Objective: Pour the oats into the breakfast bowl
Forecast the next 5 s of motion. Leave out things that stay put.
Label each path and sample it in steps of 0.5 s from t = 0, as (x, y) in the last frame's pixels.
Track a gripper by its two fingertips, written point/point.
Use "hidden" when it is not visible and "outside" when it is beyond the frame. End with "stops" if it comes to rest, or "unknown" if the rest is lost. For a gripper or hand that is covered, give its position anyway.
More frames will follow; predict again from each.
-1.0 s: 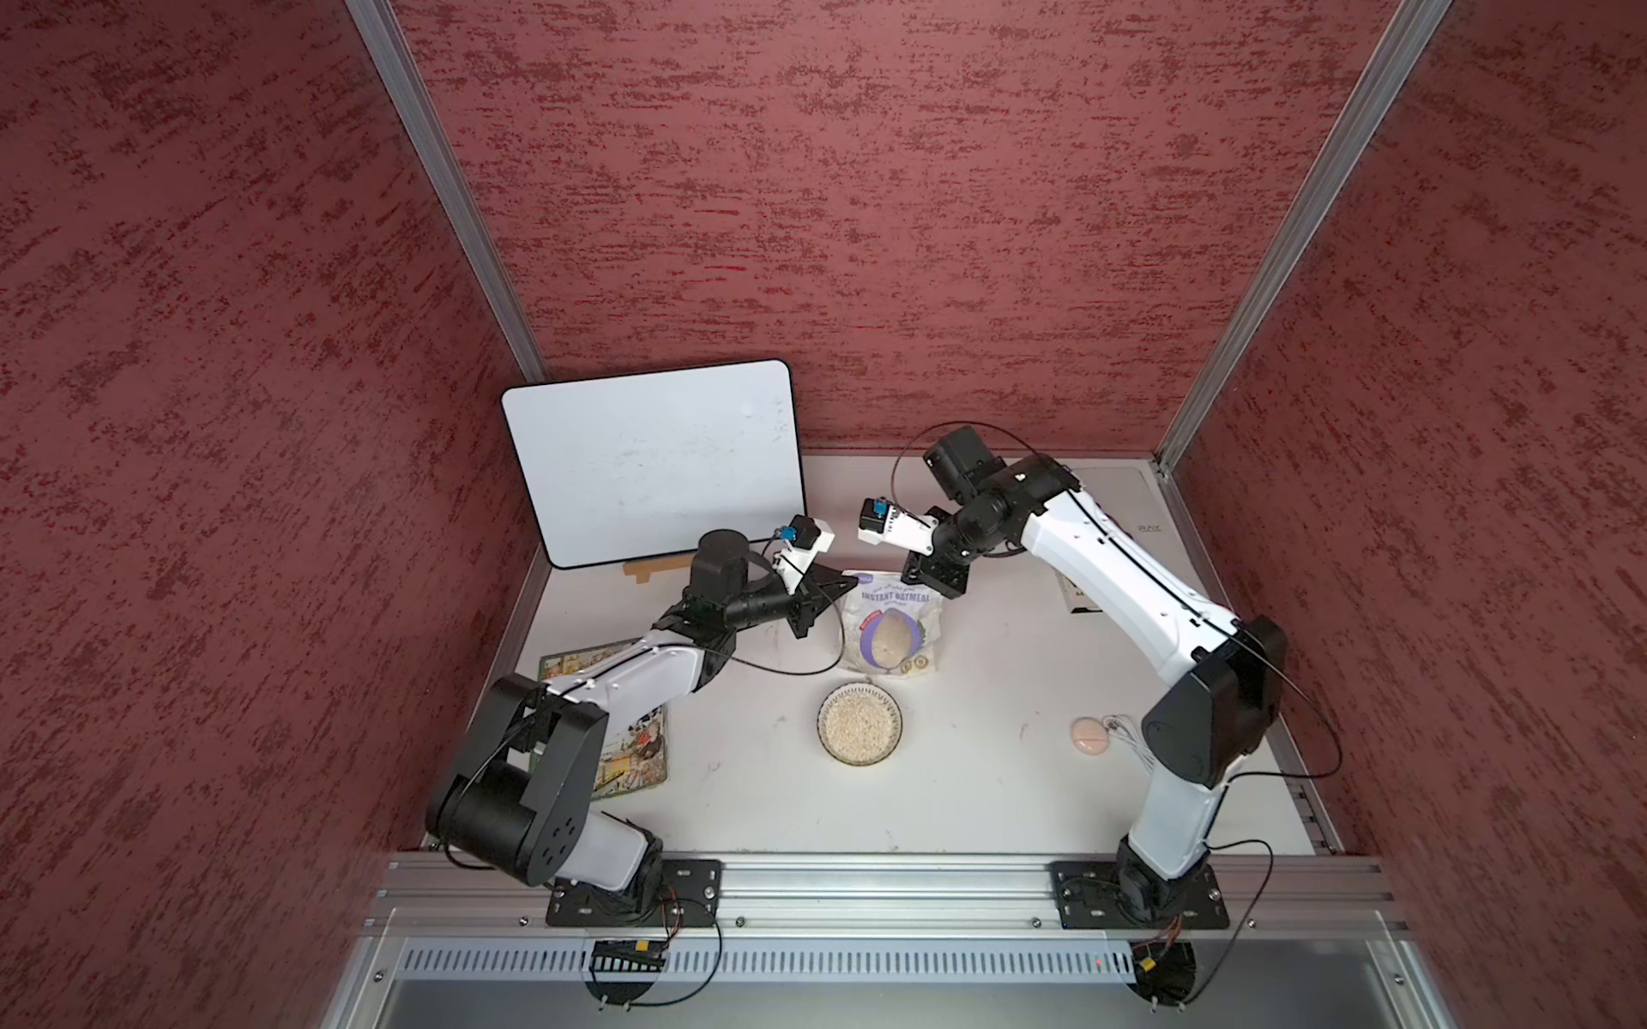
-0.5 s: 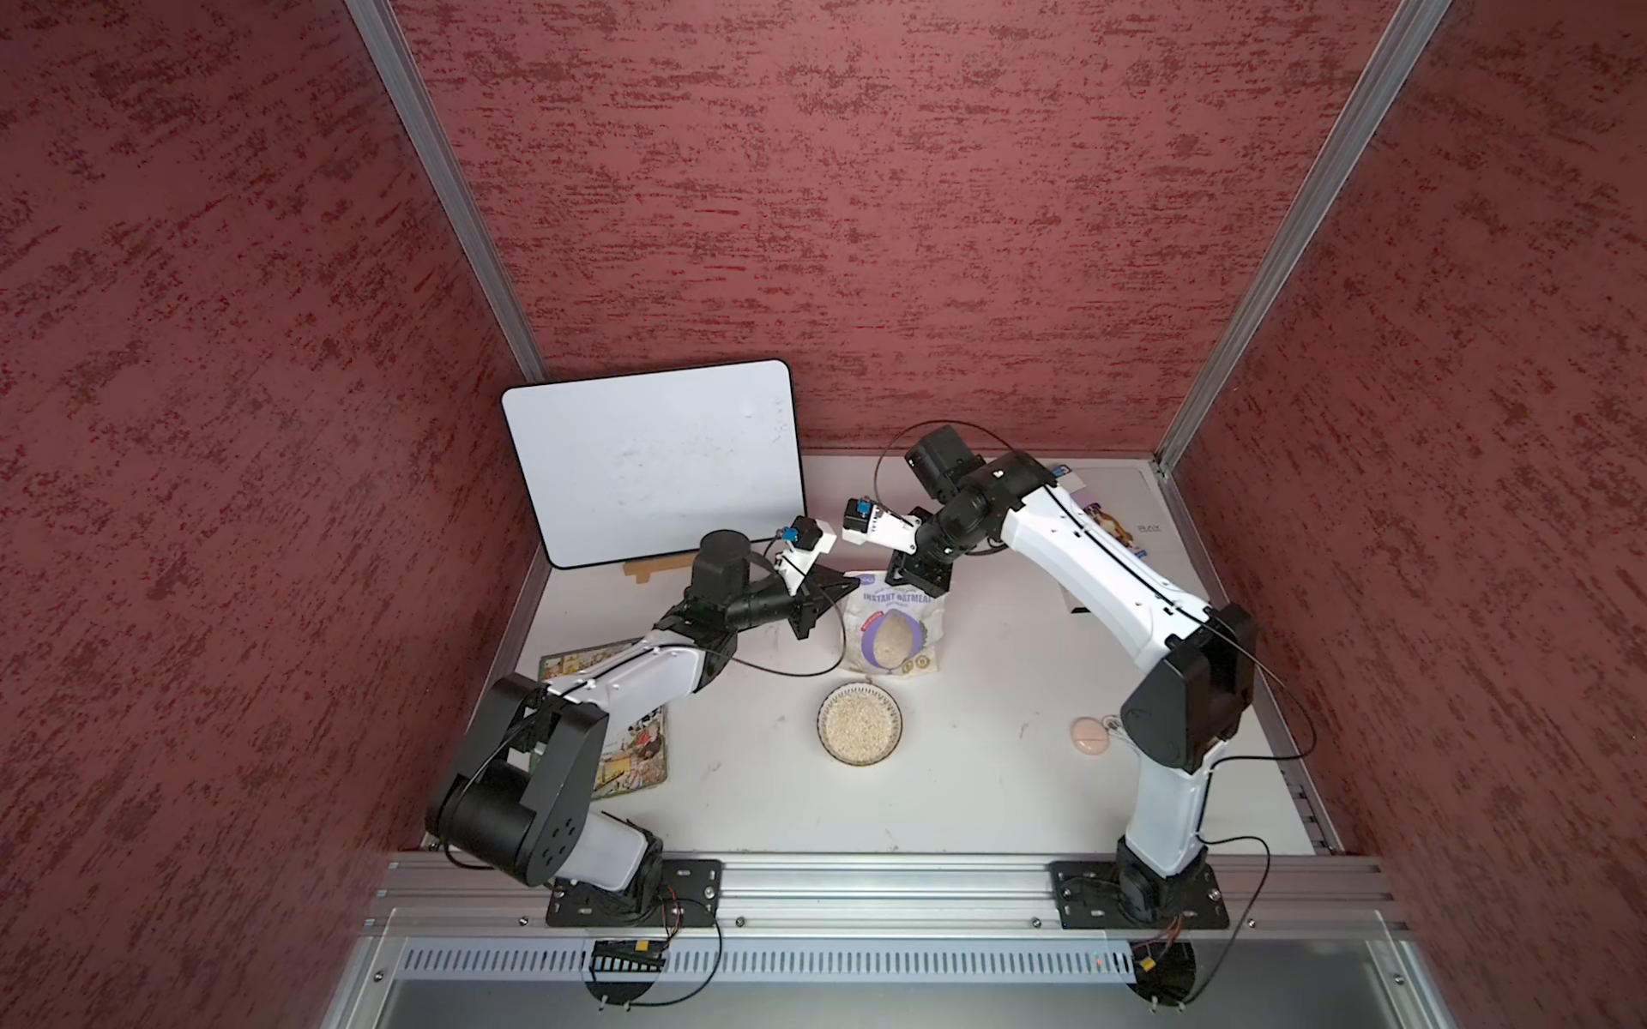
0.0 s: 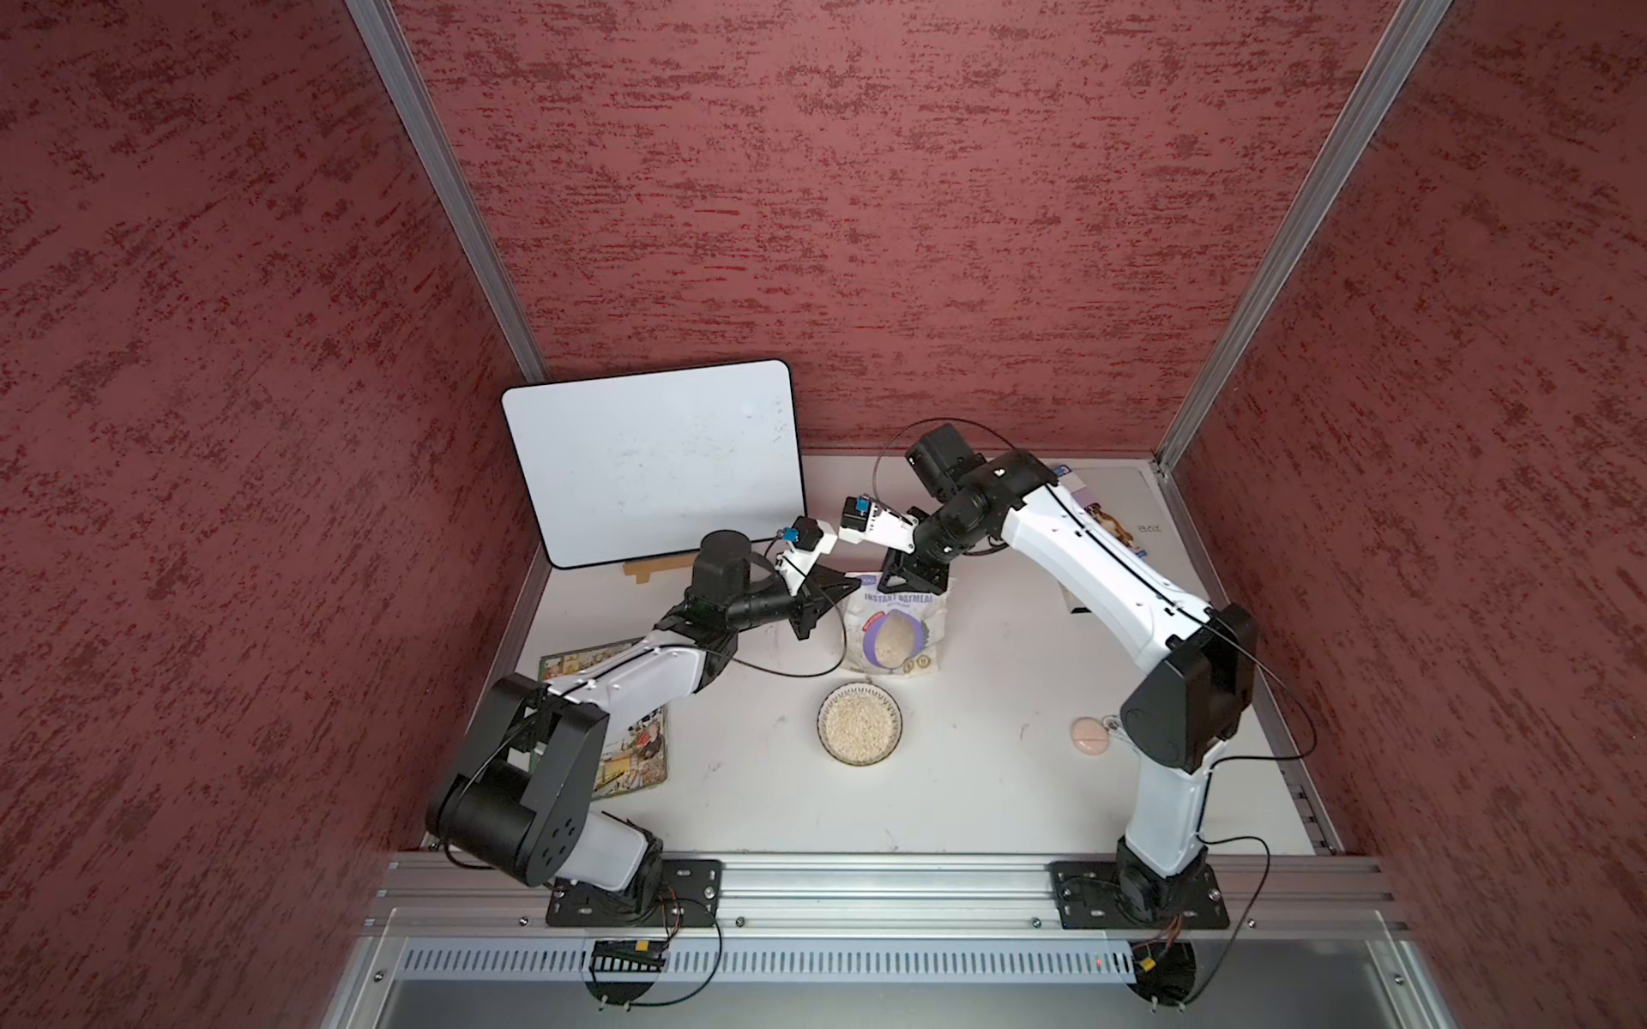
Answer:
robot's right gripper: (883, 589)/(885, 574) (877, 581)/(877, 580) (890, 589)/(892, 581) (896, 590)/(898, 581) (911, 579)/(911, 577) (919, 581)/(920, 579) (933, 575)/(933, 574) (929, 580)/(933, 569) (889, 580)/(890, 577) stops

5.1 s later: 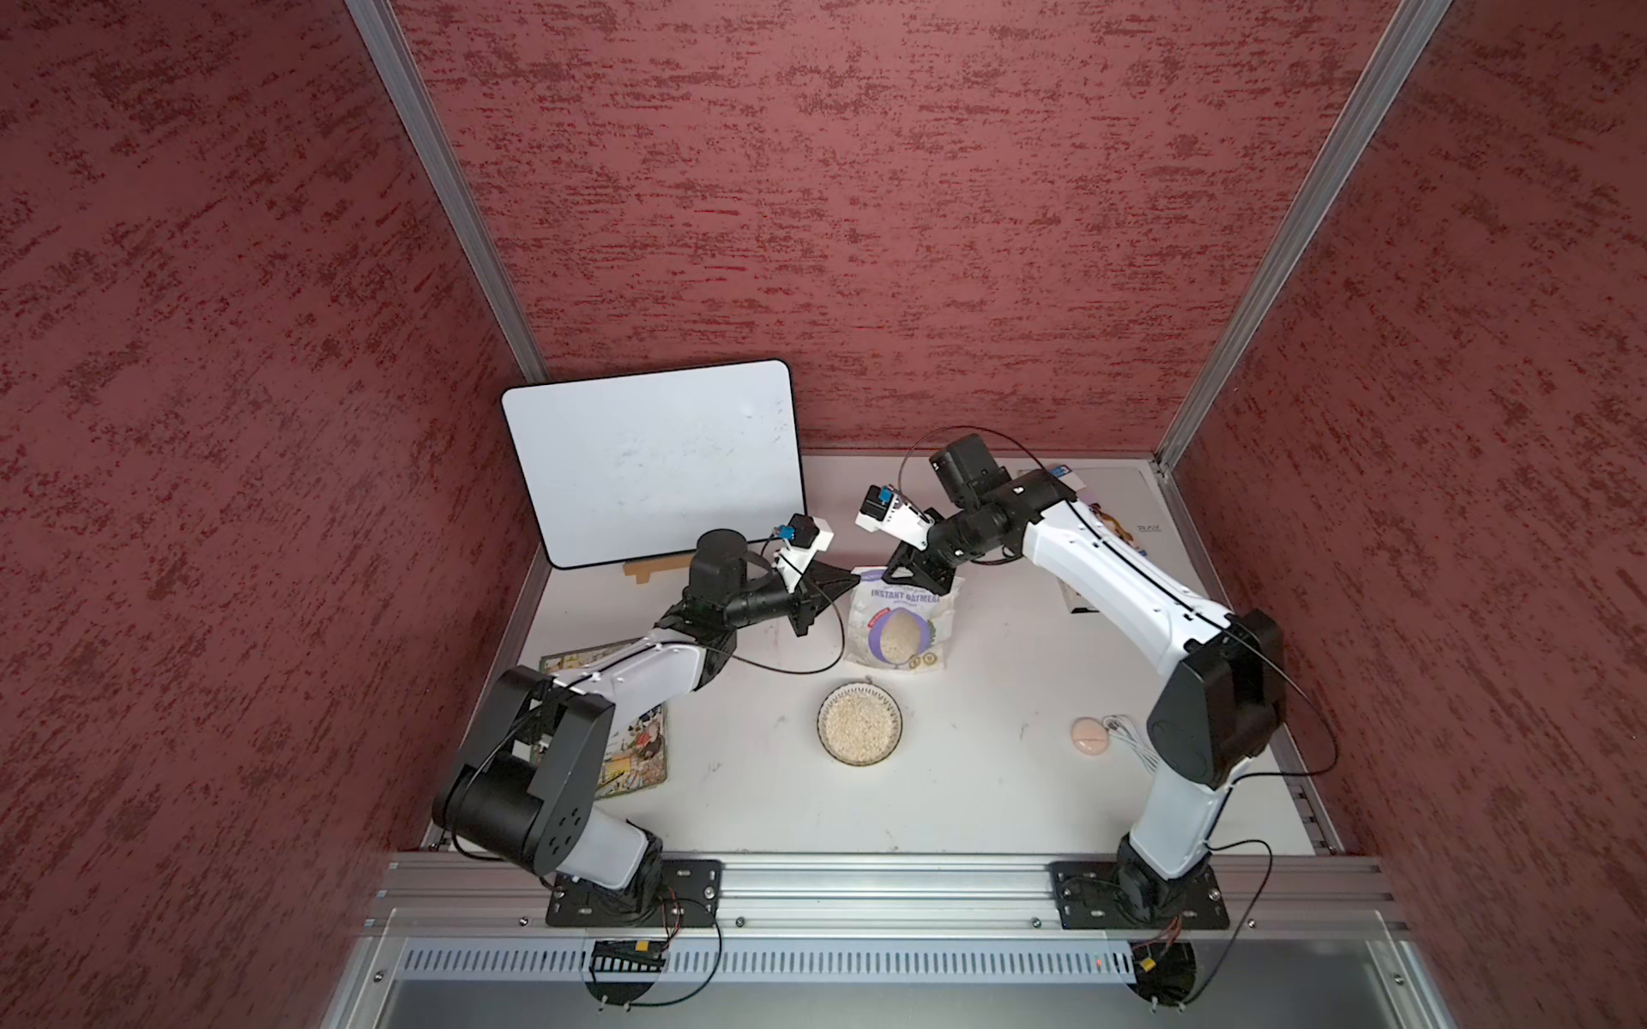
robot's left gripper: (858, 577)/(859, 579) (856, 575)/(856, 576) (855, 574)/(856, 576) (853, 569)/(857, 575) (844, 549)/(863, 576) (771, 515)/(827, 538) (667, 574)/(734, 567) (614, 595)/(679, 578) (629, 580)/(693, 571) stops
robot's right gripper: (887, 577)/(890, 570) (909, 583)/(913, 573) (928, 587)/(933, 577) (940, 586)/(949, 571) (949, 574)/(969, 544) (1002, 535)/(1047, 518) (1046, 543)/(1123, 542) (1071, 572)/(1142, 581) (1061, 571)/(1128, 578) (1051, 570)/(1115, 574) (1049, 571)/(1110, 574)

